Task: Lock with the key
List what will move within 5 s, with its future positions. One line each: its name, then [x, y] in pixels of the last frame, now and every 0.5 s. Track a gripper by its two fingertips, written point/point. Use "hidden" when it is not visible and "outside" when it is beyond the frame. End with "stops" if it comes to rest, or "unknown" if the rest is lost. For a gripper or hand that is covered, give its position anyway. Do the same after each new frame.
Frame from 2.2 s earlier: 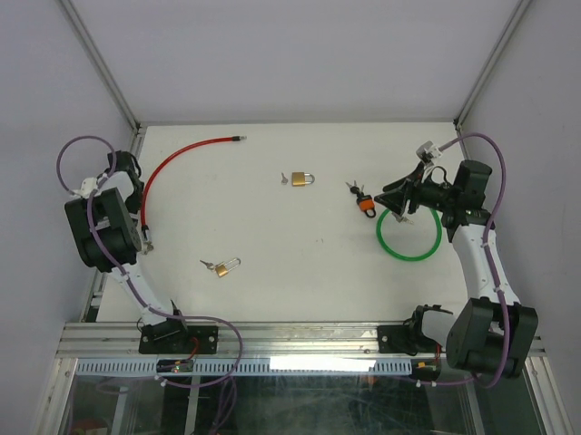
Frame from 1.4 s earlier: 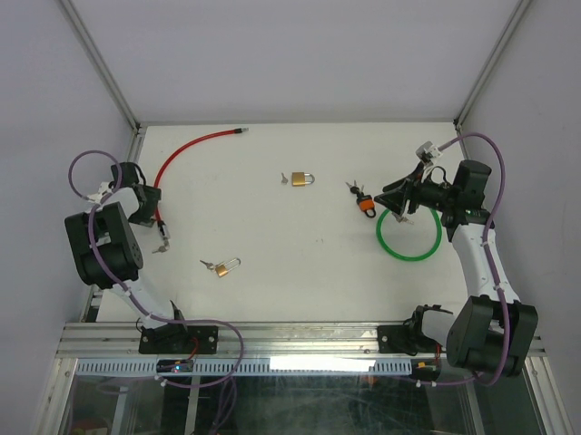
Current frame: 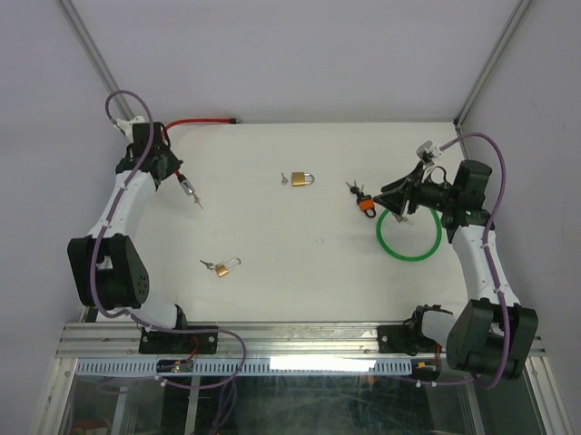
red cable lock: [178, 131] [213, 136] [236, 148] [259, 159] [272, 169] [276, 170] [279, 166] [282, 150] [297, 147] [304, 166] [320, 163]
robot's left gripper: [174, 167]/[175, 166] [217, 163]/[219, 163] [232, 182]/[234, 182] [244, 195]/[245, 195] [249, 203]/[250, 203] [250, 204]/[251, 204] [250, 204]/[251, 204] [253, 201]/[254, 201] [274, 207]/[275, 207] [288, 201]/[289, 201] [262, 207]/[276, 222]
robot's right gripper: [373, 197]/[381, 189] [365, 211]/[370, 199] [349, 223]/[351, 198] [299, 198]/[300, 169] [305, 183]/[312, 158] [320, 175]/[327, 158] [321, 169]/[322, 166] [336, 142]/[337, 140] [352, 154]/[353, 152] [345, 192]/[347, 191] [363, 181]/[364, 179]

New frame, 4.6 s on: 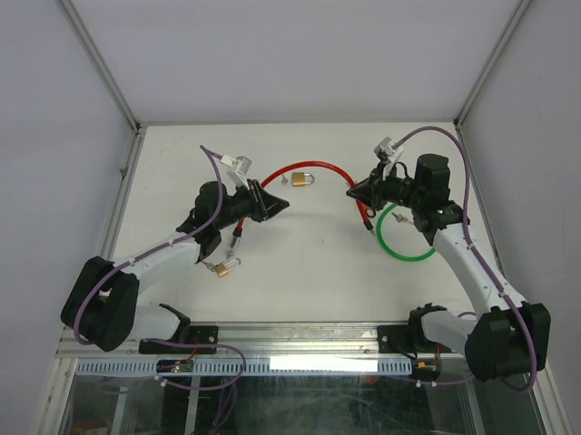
red cable lock: [300, 167] [322, 164] [325, 167] [327, 165] [329, 164] [333, 161] [336, 159] [337, 165] [336, 172] [334, 181] [327, 194]
robot's left gripper: [286, 202]/[289, 203] [256, 205]/[274, 223] [270, 218]/[283, 233] [284, 232]/[292, 244] [294, 232]/[295, 233] [305, 215]/[306, 216] [310, 205]/[310, 206] [313, 212]/[313, 213] [323, 215]/[324, 217] [317, 223]/[318, 224] [311, 231]/[312, 232]
robot's right gripper: [348, 190]/[350, 188] [365, 180]/[367, 179] [371, 177]/[372, 175] [370, 177]/[371, 175] [368, 181]/[369, 180] [367, 177]/[368, 177] [358, 179]/[359, 179] [357, 178]/[358, 178] [352, 180]/[353, 180] [344, 187]/[346, 186] [342, 195]/[343, 195]

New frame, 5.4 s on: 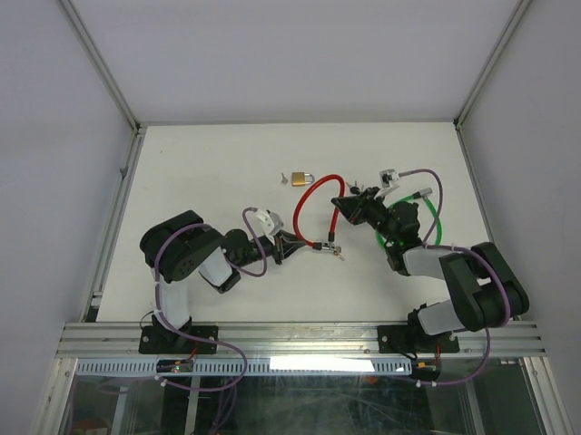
red cable lock: [319, 207] [318, 218] [323, 236] [333, 229] [344, 217] [348, 213] [348, 209] [347, 207] [345, 208] [342, 207] [337, 201]
robot's left gripper: [305, 241]/[305, 242] [304, 251]/[305, 252] [300, 254]/[300, 254] [296, 233]/[301, 243] [317, 225]/[326, 252] [340, 231]/[335, 250] [351, 238]/[343, 251] [371, 236]/[358, 246] [379, 236]/[364, 243] [374, 237]/[373, 237] [363, 215]/[362, 217]
robot's right gripper: [333, 198]/[335, 198] [329, 199]/[330, 198] [329, 194]/[330, 194] [334, 177]/[336, 177] [333, 190]/[334, 190] [328, 198]/[330, 198] [322, 205]/[324, 205] [316, 213]/[317, 213] [314, 216]/[316, 216] [315, 217]/[317, 217] [325, 205]/[326, 205]

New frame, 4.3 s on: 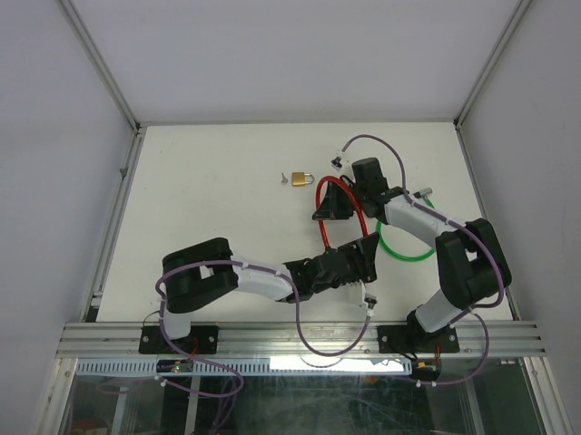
red cable lock: [344, 208] [339, 203] [331, 196] [302, 182] [285, 178] [281, 168] [281, 155] [293, 152] [306, 151] [310, 149] [314, 147]
robot's left gripper: [377, 236]/[370, 239] [368, 225]/[367, 226] [336, 182]/[337, 185] [287, 138]/[290, 141] [290, 138]/[293, 141] [281, 94]/[286, 98] [276, 69]/[280, 73] [303, 72]/[305, 75] [317, 84]/[318, 85] [326, 96]/[327, 97] [329, 101]/[330, 102]
robot's right gripper: [314, 217]/[316, 217] [321, 210]/[322, 210] [316, 211]/[317, 211] [314, 216]/[317, 212] [322, 222]/[320, 200] [332, 222]/[326, 183] [336, 203]/[328, 172] [337, 208]/[324, 179] [339, 225]/[322, 198] [330, 244]/[307, 221] [331, 246]/[307, 229]

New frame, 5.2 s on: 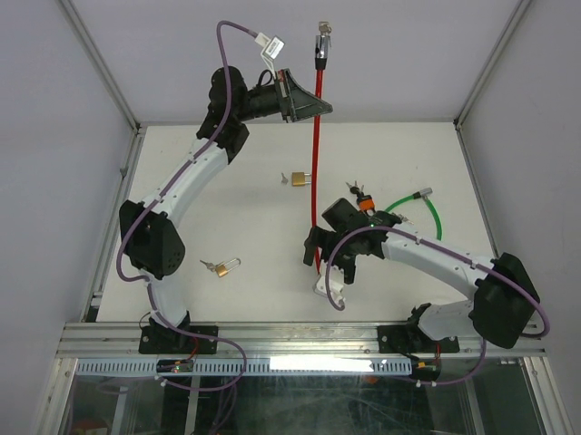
red cable lock: [315, 152] [318, 166] [320, 179] [310, 193] [310, 200] [310, 206] [311, 206] [314, 205] [314, 205] [307, 205] [302, 211]
robot's left gripper: [332, 106]/[332, 107] [332, 108]/[332, 108] [320, 127]/[320, 128] [293, 164]/[294, 167] [282, 178]/[285, 180] [286, 179]/[289, 181] [286, 181]/[290, 183] [281, 181]/[285, 182] [283, 182]/[285, 183] [266, 170]/[269, 171] [271, 172]/[275, 173]
robot's right gripper: [331, 257]/[305, 245] [318, 258]/[303, 252] [312, 274]/[310, 272] [305, 258]/[303, 254] [311, 222]/[311, 220] [309, 219]/[309, 217] [310, 214]/[311, 212] [314, 213]/[314, 212] [320, 208]/[320, 207] [315, 217]/[314, 216] [314, 222]/[314, 220]

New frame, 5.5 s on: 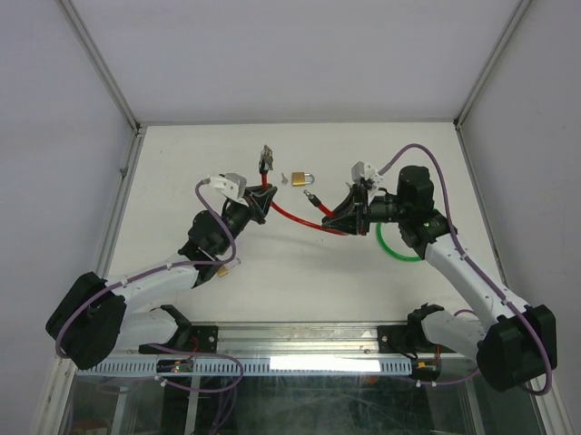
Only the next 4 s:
red cable lock: [296, 216] [299, 214] [303, 212] [302, 202] [294, 192] [292, 200] [291, 226] [293, 228] [298, 211]
robot's left gripper: [272, 184]/[275, 186] [284, 195]/[286, 198] [284, 195]/[285, 197] [290, 185]/[294, 187] [273, 169]/[277, 170] [268, 175]/[271, 176] [260, 198]/[263, 201] [256, 190]/[259, 192] [265, 173]/[269, 175]
robot's right gripper: [322, 222]/[322, 220] [327, 219]/[327, 216] [326, 217]/[326, 215] [314, 225]/[314, 222] [317, 228]/[317, 223] [311, 248]/[310, 239] [318, 276]/[313, 255] [326, 266]/[316, 236] [276, 220]/[278, 193]

